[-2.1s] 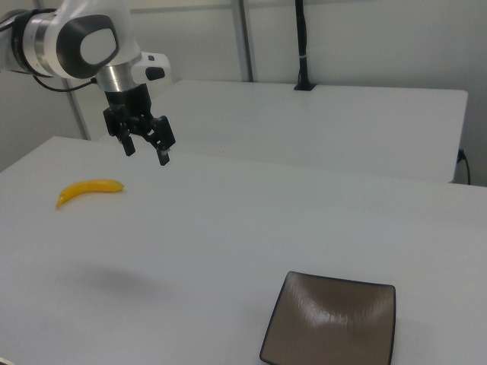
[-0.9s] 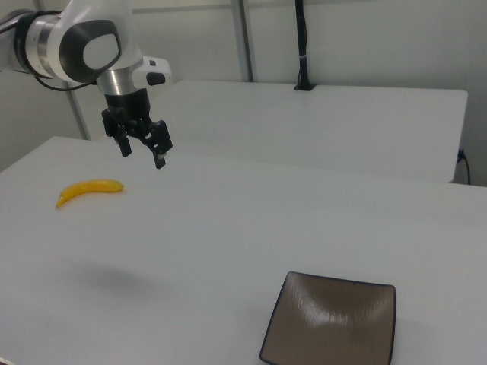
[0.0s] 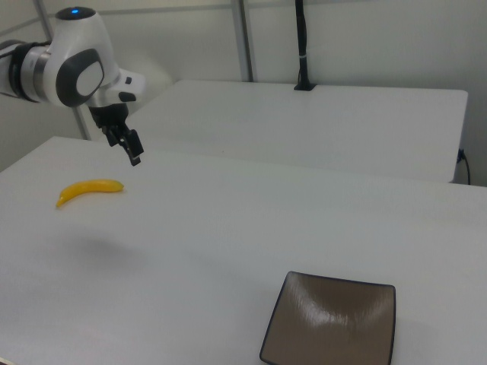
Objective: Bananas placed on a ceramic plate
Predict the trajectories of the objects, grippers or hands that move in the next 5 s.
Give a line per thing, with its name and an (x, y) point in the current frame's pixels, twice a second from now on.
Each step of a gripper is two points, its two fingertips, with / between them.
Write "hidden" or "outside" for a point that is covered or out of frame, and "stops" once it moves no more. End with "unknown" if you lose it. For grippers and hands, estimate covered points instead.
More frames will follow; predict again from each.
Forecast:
yellow banana: (88, 188) (88, 188) (88, 188) (88, 188) (88, 188) (91, 184) (98, 177) (107, 173) (122, 178) (137, 182) (157, 187)
gripper: (137, 164)/(116, 146) (109, 177)/(97, 156) (92, 183)/(85, 160) (94, 187)/(90, 164) (95, 197)/(90, 174) (95, 192)/(92, 182) (98, 188)/(95, 180) (109, 179)/(106, 172) (110, 189)/(104, 185) (125, 179)/(117, 178) (158, 193)/(148, 193)

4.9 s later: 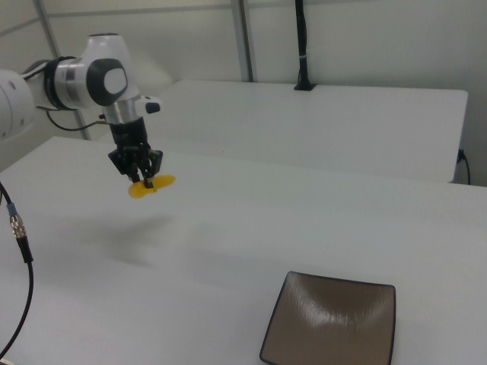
yellow banana: (148, 186) (187, 190) (224, 210) (259, 235) (293, 280) (318, 319) (321, 320) stops
gripper: (149, 191)/(139, 190) (192, 195)/(181, 195) (227, 211)/(215, 211) (258, 235)/(245, 234) (301, 268)/(286, 267) (327, 285)/(289, 283) (313, 264)/(271, 254) (235, 201)/(202, 188) (180, 165)/(148, 154) (157, 163)/(125, 155) (146, 176)/(114, 171)

